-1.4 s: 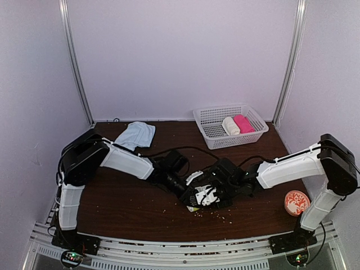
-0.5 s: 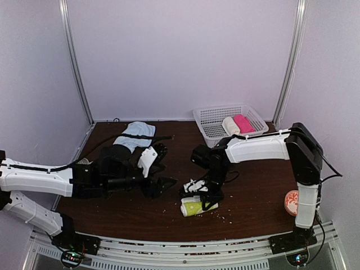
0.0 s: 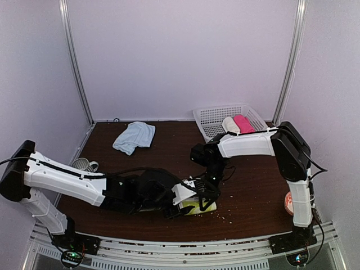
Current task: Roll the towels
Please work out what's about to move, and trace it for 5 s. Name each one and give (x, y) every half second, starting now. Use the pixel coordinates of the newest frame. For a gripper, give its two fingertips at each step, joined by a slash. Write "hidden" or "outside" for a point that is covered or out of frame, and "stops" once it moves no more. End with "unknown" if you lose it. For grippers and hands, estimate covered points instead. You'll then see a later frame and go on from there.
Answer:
green and white towel: (199, 206) (199, 206) (199, 206) (202, 202) (205, 197) (205, 196) (204, 199) (202, 200) (200, 200) (198, 199) (199, 177)
robot's left gripper: (187, 189)/(193, 206) (190, 200)/(193, 216) (189, 203)/(191, 214) (190, 206)/(191, 212) (198, 197)/(200, 202) (197, 198)/(199, 200) (198, 201)/(199, 203) (195, 200)/(198, 202) (191, 199)/(194, 202) (180, 195)/(185, 200) (161, 173)/(169, 178)
robot's right gripper: (203, 211)/(202, 207) (202, 211)/(202, 208) (202, 211)/(202, 207) (208, 196)/(207, 188) (225, 156)/(223, 146) (220, 197)/(218, 184) (209, 202)/(207, 187) (204, 204)/(201, 193) (202, 206)/(199, 195) (197, 204)/(196, 198) (203, 196)/(203, 191)

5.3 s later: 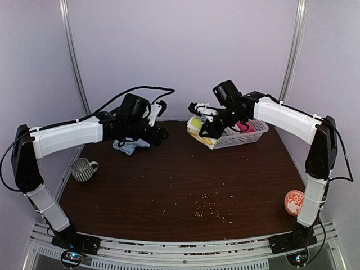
green and white towel: (201, 132) (226, 107) (228, 116) (228, 124) (227, 126) (226, 127) (225, 128) stops
robot's left gripper: (155, 130)/(168, 136) (143, 124)/(156, 132) (145, 126)/(158, 134) (146, 127)/(159, 135) (147, 128)/(160, 135) (148, 129)/(160, 137) (149, 131)/(161, 139) stops
robot's right gripper: (201, 135)/(204, 131) (224, 108)/(228, 107) (226, 118)/(230, 117) (225, 126)/(229, 125) (225, 128)/(231, 127) (223, 130)/(232, 127) (220, 127)/(231, 123) (217, 118)/(221, 117) (215, 130)/(216, 130) (223, 131)/(223, 131) (215, 123)/(221, 122)

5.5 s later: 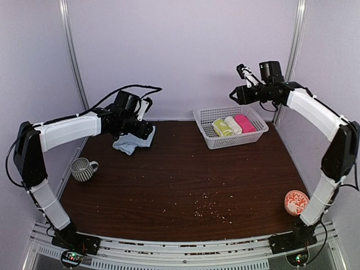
light blue towel: (135, 137) (135, 137) (135, 137) (138, 133) (158, 135) (161, 169) (159, 190) (158, 194) (163, 193) (172, 195) (172, 195)
robot's left gripper: (138, 124)/(152, 130) (143, 126)/(154, 130) (140, 130)/(147, 131) (141, 116)/(141, 116) (143, 57)/(143, 57) (141, 151)/(141, 151) (103, 170)/(118, 172) (103, 185)/(119, 188) (114, 190)/(128, 194) (124, 175)/(138, 178) (118, 178)/(133, 181)
robot's right gripper: (230, 97)/(239, 95) (238, 150)/(250, 141) (236, 152)/(247, 142) (236, 154)/(246, 144) (235, 153)/(246, 144) (234, 157)/(242, 147) (214, 156)/(220, 147) (187, 168)/(193, 157) (210, 179)/(214, 173) (241, 178)/(243, 169) (230, 177)/(231, 169)

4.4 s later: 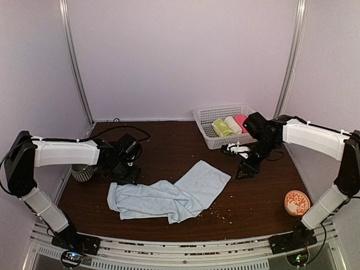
light blue towel: (172, 195) (172, 195) (172, 195) (173, 194) (173, 159) (179, 174) (180, 207) (179, 212) (179, 212) (178, 212) (176, 208)
robot's left gripper: (124, 176)/(138, 180) (119, 176)/(135, 180) (110, 181)/(126, 185) (116, 185)/(124, 186) (125, 150)/(125, 150) (122, 147)/(122, 147) (128, 166)/(128, 166) (126, 165)/(126, 165) stops
robot's right gripper: (237, 179)/(239, 170) (233, 179)/(234, 170) (227, 179)/(229, 173) (229, 176)/(229, 175) (258, 125)/(258, 125) (278, 140)/(278, 139) (271, 175)/(271, 172) (267, 225)/(261, 217) (266, 228)/(259, 221) (262, 229)/(256, 222) (254, 209)/(254, 208)

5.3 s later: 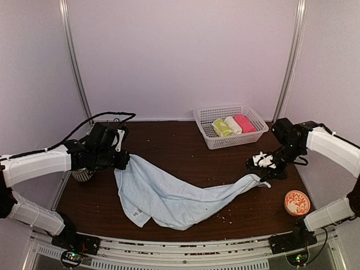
light blue towel: (172, 196) (180, 195) (194, 178) (200, 174) (203, 175) (204, 185) (198, 191) (198, 191) (194, 193) (191, 194) (189, 195)
robot's left gripper: (128, 158)/(128, 158) (128, 157)/(128, 157) (127, 152)/(127, 152) (110, 110)/(110, 110) (100, 117)/(100, 117) (137, 147)/(141, 148) (127, 139)/(137, 140) (123, 181)/(129, 182) (118, 200)/(124, 200) (105, 207)/(112, 206) (111, 159)/(131, 159)
robot's right gripper: (261, 181)/(261, 179) (259, 189)/(258, 187) (258, 158)/(259, 158) (287, 110)/(287, 109) (301, 120)/(301, 119) (275, 149)/(278, 148) (277, 141)/(283, 137) (267, 175)/(271, 168) (263, 171)/(267, 165) (262, 168)/(266, 162) (263, 167)/(265, 163)

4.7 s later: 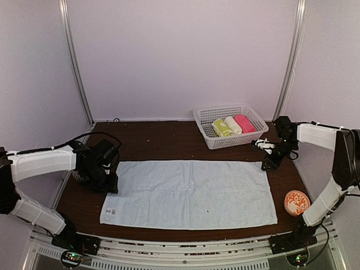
robot's left gripper: (105, 192)/(117, 192) (117, 157)/(136, 159) (116, 157)/(134, 160) (119, 159)/(125, 159) (123, 162)/(123, 162) (112, 152)/(125, 152) (111, 154)/(124, 153) (113, 154)/(124, 154) (112, 154)/(124, 153) (116, 160)/(124, 160) (118, 160)/(123, 160)
robot's right gripper: (262, 169)/(266, 162) (261, 168)/(263, 165) (261, 161)/(263, 159) (258, 153)/(263, 148) (257, 170)/(262, 165) (260, 152)/(265, 148) (257, 158)/(262, 156) (256, 159)/(259, 157) stops

